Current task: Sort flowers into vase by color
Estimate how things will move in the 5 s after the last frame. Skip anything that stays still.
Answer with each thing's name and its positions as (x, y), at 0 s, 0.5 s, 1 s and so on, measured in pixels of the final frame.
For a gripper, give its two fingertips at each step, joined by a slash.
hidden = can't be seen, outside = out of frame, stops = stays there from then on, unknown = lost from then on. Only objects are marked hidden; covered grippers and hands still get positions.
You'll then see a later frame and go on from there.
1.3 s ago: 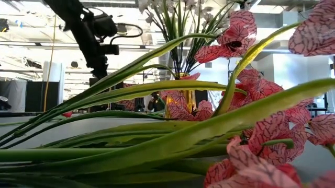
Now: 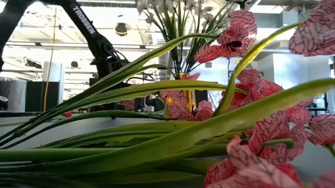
white flower bunch: (185, 27) (185, 27) (185, 27) (185, 27) (185, 27) (188, 27) (193, 27) (193, 27) (193, 27) (192, 27) (188, 27)
flower stem with broad leaves: hidden hidden hidden hidden hidden hidden (184, 3) (187, 5) (191, 7) (191, 15) (187, 21)
robot's left gripper: (112, 118)/(112, 118) (109, 105)/(109, 105) (130, 50)/(130, 50) (125, 0)/(125, 0) outside outside outside (194, 12)/(194, 12) (194, 23)/(194, 23) (192, 38)/(192, 38) (185, 41)/(185, 41)
robot's right gripper: outside outside outside outside outside outside outside/(220, 1) outside/(221, 4) stops

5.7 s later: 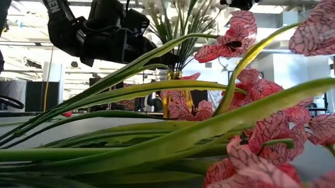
white flower bunch: (183, 27) (186, 27) (192, 27) (196, 28) stops
flower stem with broad leaves: (183, 27) (190, 29) (194, 30) stops
robot's left gripper: (179, 60)/(179, 60) (179, 64)/(179, 64) (179, 65)/(178, 64) (178, 62)/(174, 60) (162, 58)/(159, 57) (124, 34)/(118, 29) outside outside outside outside outside
robot's right gripper: outside/(221, 5) outside/(222, 5) outside/(222, 5) outside/(222, 5) outside/(221, 4) outside/(221, 3) outside outside outside stops

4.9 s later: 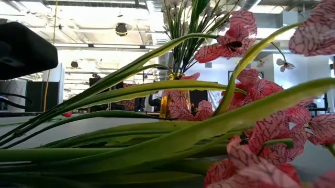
pink veined flower bunch: (199, 120) (194, 121) (192, 121) stops
robot's right gripper: outside outside outside outside outside outside outside outside outside (159, 4)/(159, 3) (168, 0)/(168, 0)

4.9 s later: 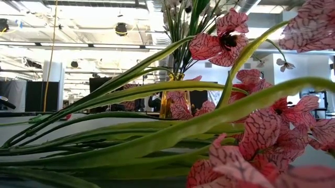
white tulip: hidden hidden hidden hidden hidden hidden hidden hidden hidden (151, 6) (154, 13)
robot's left gripper: outside outside outside outside outside outside outside outside outside outside (159, 4)/(159, 4)
robot's right gripper: (168, 3)/(168, 2) outside outside outside outside outside outside/(184, 3) (211, 12)/(209, 22) (212, 26)/(211, 35) (210, 29)/(209, 37) (210, 24)/(207, 33)

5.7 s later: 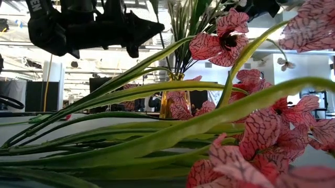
white tulip: (159, 24) (165, 28) (171, 31) (165, 35) (159, 38) (156, 40) stops
robot's left gripper: (164, 27)/(164, 27) (168, 40)/(168, 40) (176, 46)/(176, 46) (174, 54)/(174, 51) (170, 53)/(169, 49) (138, 49)/(135, 45) (118, 53)/(117, 52) (116, 59)/(117, 59) stops
robot's right gripper: (210, 24)/(206, 33) (210, 23)/(206, 32) (210, 24)/(206, 32) (210, 24)/(206, 33) (210, 24)/(206, 33) (209, 25)/(207, 34) (217, 35)/(214, 44) (231, 75)/(231, 79) (238, 114)/(240, 115) (236, 120)/(237, 119) (240, 127)/(240, 127)

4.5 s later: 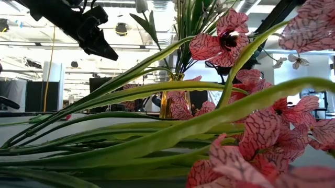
red tulip: hidden hidden hidden hidden hidden hidden (177, 25) (175, 28) (173, 33) (171, 45) (169, 57)
robot's left gripper: (117, 59)/(117, 58) (117, 58)/(117, 57) (121, 53)/(120, 51) (121, 56)/(122, 55) (120, 58)/(121, 58) stops
robot's right gripper: (236, 120)/(237, 119) (240, 127)/(240, 127) (233, 95)/(234, 95) (200, 23)/(200, 23) (188, 15)/(188, 15) (182, 24)/(182, 24) (175, 32)/(176, 32) (174, 38)/(174, 38) (173, 44)/(174, 44) (173, 46)/(174, 47) (174, 54)/(177, 58)

